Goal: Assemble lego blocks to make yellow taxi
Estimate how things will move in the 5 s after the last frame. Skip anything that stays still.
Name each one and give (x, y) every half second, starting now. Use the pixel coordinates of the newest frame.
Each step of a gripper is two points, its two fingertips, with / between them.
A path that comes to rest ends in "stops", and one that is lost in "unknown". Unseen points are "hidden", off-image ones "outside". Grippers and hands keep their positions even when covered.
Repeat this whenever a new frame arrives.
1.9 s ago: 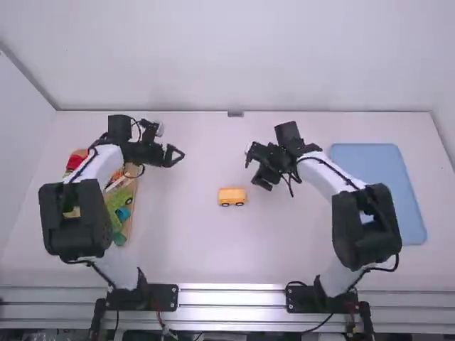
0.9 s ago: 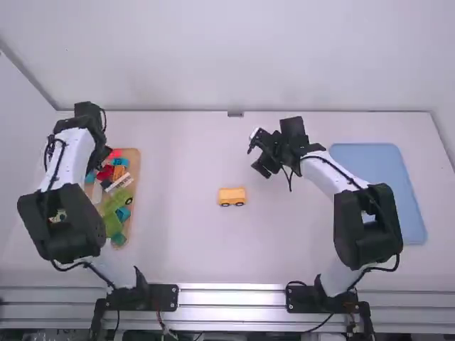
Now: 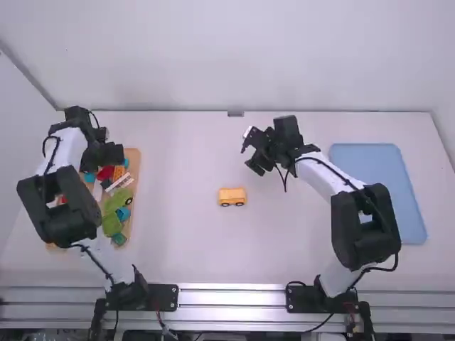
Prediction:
yellow lego brick: (119, 173) (119, 173) (119, 173) (119, 173) hidden hidden hidden (172, 142) (192, 143) (208, 142) (211, 138)
robot's left gripper: (98, 168)/(124, 163) (97, 167)/(125, 161) (96, 161)/(123, 155) (109, 171)/(122, 169) (113, 177)/(125, 175) (116, 179)/(125, 177) (115, 177)/(123, 175) (157, 146)/(164, 149) (199, 140)/(204, 147) (208, 144)/(211, 151) (208, 143)/(211, 149)
robot's right gripper: (246, 161)/(260, 138) (247, 163)/(260, 139) (247, 163)/(260, 139) (247, 163)/(260, 139) (247, 163)/(260, 140) (246, 163)/(260, 140) (242, 153)/(258, 131) (221, 145)/(230, 121) (212, 150)/(207, 128) (208, 147)/(205, 134) (207, 143)/(205, 136)

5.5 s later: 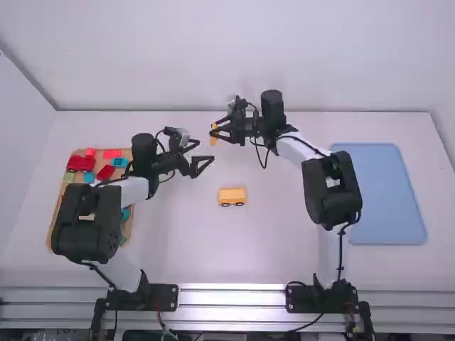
yellow lego brick: (213, 134) (218, 152) (221, 163) hidden (203, 191) stops
robot's left gripper: (199, 142)/(213, 157) (174, 139)/(197, 149) (123, 145)/(158, 149) (104, 173)/(142, 171) (92, 181)/(129, 172) (91, 182)/(128, 172) (99, 180)/(136, 173) (138, 169)/(169, 173) (186, 162)/(200, 184) (204, 176)/(207, 201) (205, 176)/(208, 199)
robot's right gripper: (212, 132)/(213, 127) (219, 153)/(224, 149) (204, 166)/(208, 160) (194, 184)/(195, 177) (198, 199)/(198, 192) (195, 202)/(198, 178) (209, 169)/(217, 146) (221, 160)/(235, 140) (253, 161)/(275, 143) (260, 183)/(275, 161) (256, 186)/(269, 161)

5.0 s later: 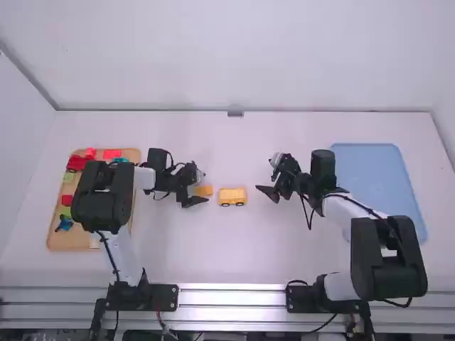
yellow lego brick: (203, 191) (203, 191) (203, 191) (203, 191) (203, 188) (213, 189) (223, 191) (226, 190) (230, 189) stops
robot's left gripper: (205, 176)/(208, 199) (197, 176)/(201, 199) (202, 185)/(204, 198) (206, 187)/(207, 196) (204, 186)/(205, 193) (216, 186)/(216, 194) (223, 187)/(223, 195) (224, 186)/(224, 194) (234, 188)/(234, 196) (232, 188)/(233, 195) (229, 189)/(230, 196)
robot's right gripper: (256, 186)/(269, 161) (255, 184)/(268, 160) (253, 185)/(265, 160) (253, 185)/(265, 160) (253, 194)/(263, 169) (238, 207)/(239, 181) (232, 207)/(232, 182) (232, 202)/(232, 188) stops

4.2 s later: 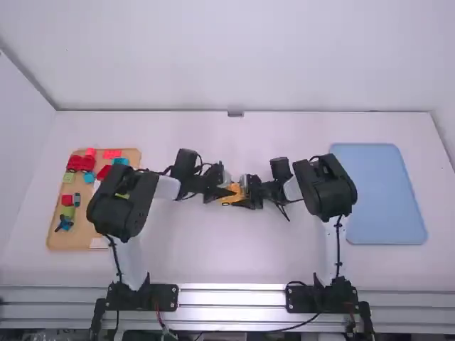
robot's left gripper: (234, 185)/(235, 192) (227, 188)/(228, 195) (229, 189)/(230, 197) (233, 190)/(233, 197) (234, 189)/(234, 196) (236, 189)/(237, 196) (232, 185)/(233, 192) (223, 187)/(225, 194) (226, 191)/(227, 198) (228, 188)/(229, 196) (232, 191)/(233, 198)

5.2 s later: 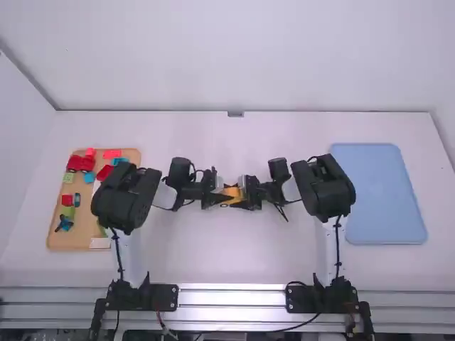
yellow toy car base with wheels: (230, 198) (230, 198) (232, 197) (233, 197) (234, 197) (235, 196) (234, 196) (231, 197) (230, 198) (232, 196) (262, 173)
yellow lego brick: (230, 193) (229, 192) (232, 192) (232, 192) (233, 192) (235, 192) (234, 192) (231, 193) (230, 193) (232, 192) (263, 168)
robot's left gripper: (232, 189)/(233, 197) (231, 190)/(232, 197) (233, 190)/(234, 197) (233, 192)/(233, 199) (236, 193)/(237, 200) (236, 192)/(237, 199) (236, 190)/(237, 197) (231, 190)/(232, 199) (230, 189)/(231, 199) (210, 176)/(216, 191) (164, 164)/(185, 182)
robot's right gripper: (230, 204)/(230, 189) (231, 204)/(230, 189) (232, 203)/(231, 188) (232, 203)/(231, 189) (234, 203)/(234, 188) (234, 202)/(234, 188) (234, 202)/(233, 188) (231, 204)/(230, 189) (231, 204)/(230, 189) (232, 203)/(231, 188) (254, 181)/(259, 169)

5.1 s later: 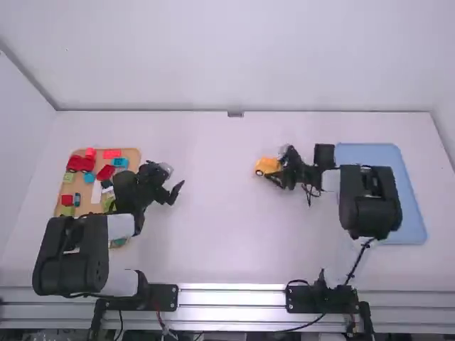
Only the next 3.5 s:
yellow toy car base with wheels: (269, 167) (356, 164) (357, 173) (359, 183) hidden hidden hidden (359, 185)
yellow lego brick: (270, 163) (359, 162) (362, 172) (364, 182) hidden hidden hidden (365, 184)
robot's left gripper: (161, 165)/(183, 181) (156, 162)/(180, 177) (156, 162)/(180, 176) (160, 159)/(185, 171) (171, 143)/(198, 157) (149, 145)/(178, 153) (136, 175)/(155, 176) (147, 199)/(154, 199)
robot's right gripper: (266, 175)/(273, 164) (347, 171)/(364, 167) (354, 178)/(375, 180) (352, 173)/(383, 177) (325, 152)/(358, 145) (314, 148)/(344, 138) (319, 163)/(340, 161) (320, 192)/(328, 192)

